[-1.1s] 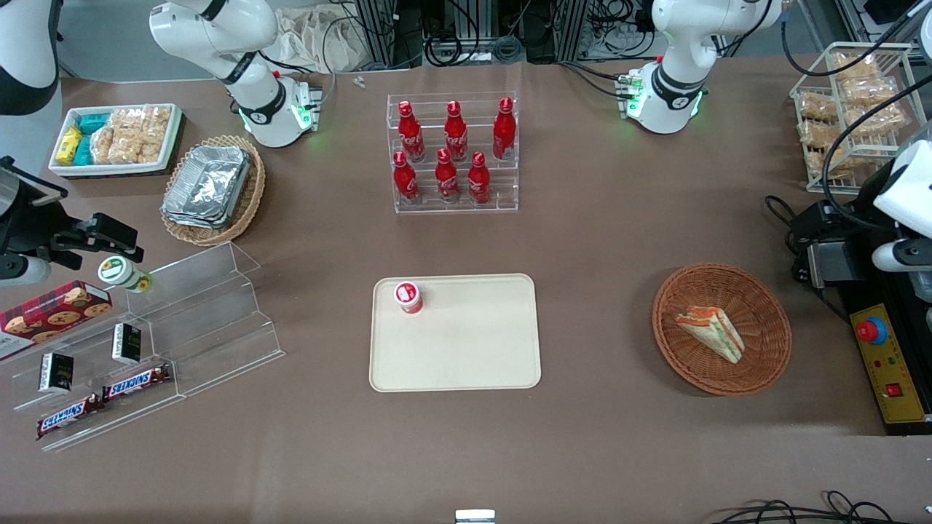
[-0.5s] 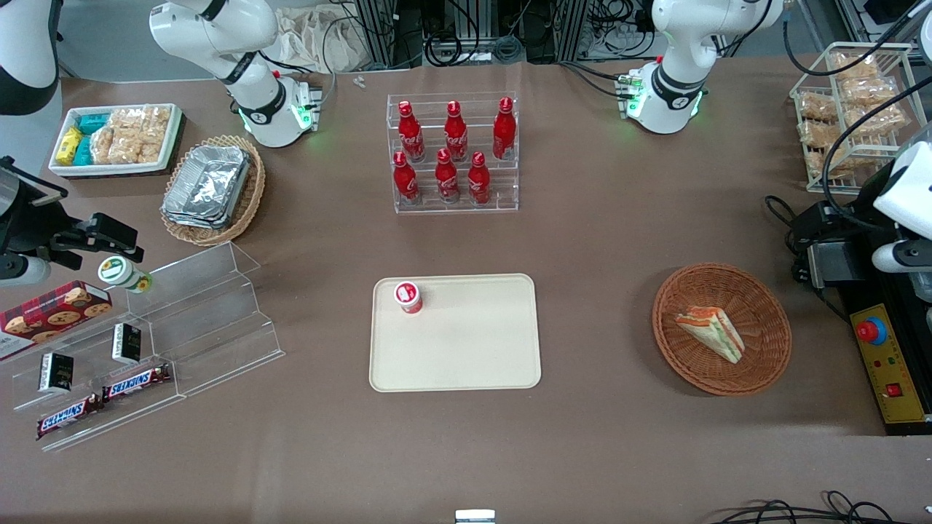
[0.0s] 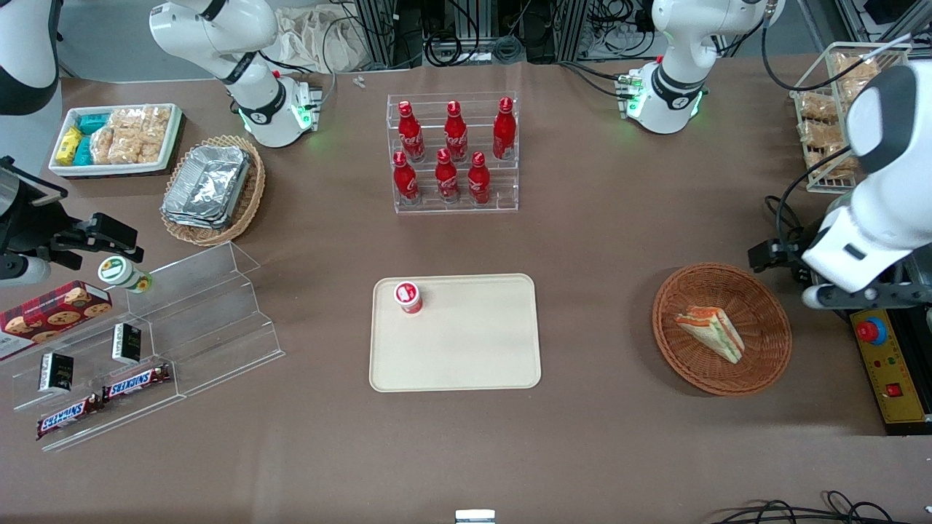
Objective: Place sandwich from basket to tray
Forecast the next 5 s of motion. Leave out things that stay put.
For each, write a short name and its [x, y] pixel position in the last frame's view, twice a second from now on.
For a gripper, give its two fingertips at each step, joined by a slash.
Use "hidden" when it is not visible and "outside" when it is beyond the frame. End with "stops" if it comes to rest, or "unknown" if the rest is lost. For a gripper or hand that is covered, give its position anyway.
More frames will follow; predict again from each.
wrapped triangular sandwich: [712, 332] [712, 332] [712, 332] [712, 332] [712, 332] [716, 331] [724, 315] [734, 278] [674, 256] hidden hidden
gripper: [755, 269]/[813, 267] [731, 289]/[782, 284] [715, 314]/[755, 296] [716, 335]/[740, 305] [708, 344]/[728, 314] [709, 342]/[723, 320] [731, 326]/[737, 316] [749, 284]/[754, 276] [674, 259]/[683, 254] [586, 259]/[595, 257] [541, 294]/[548, 294]

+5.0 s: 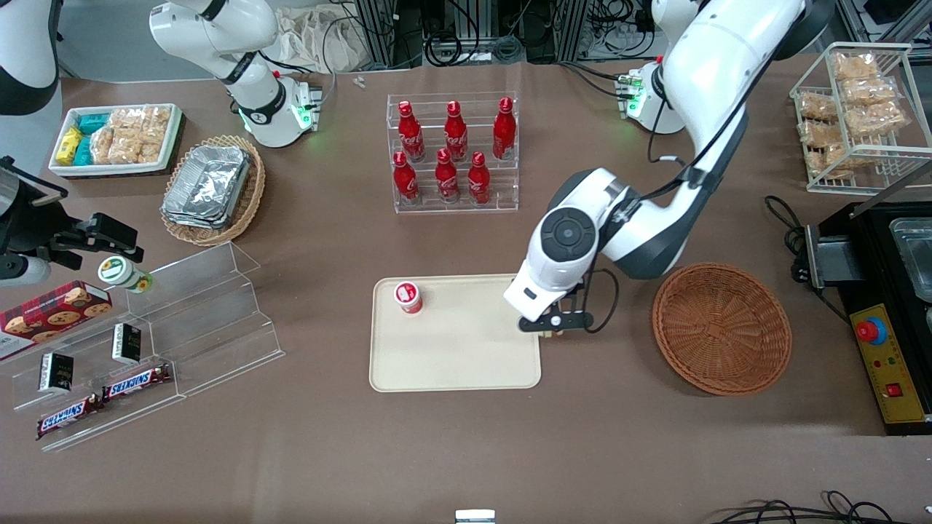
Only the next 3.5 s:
gripper: [539, 297]/[546, 297] [516, 322]/[523, 322] [513, 324]/[520, 323] [507, 321]/[535, 320] [550, 297]/[595, 296] [639, 265]/[693, 269] [726, 243]/[787, 252] [772, 244]/[834, 246]

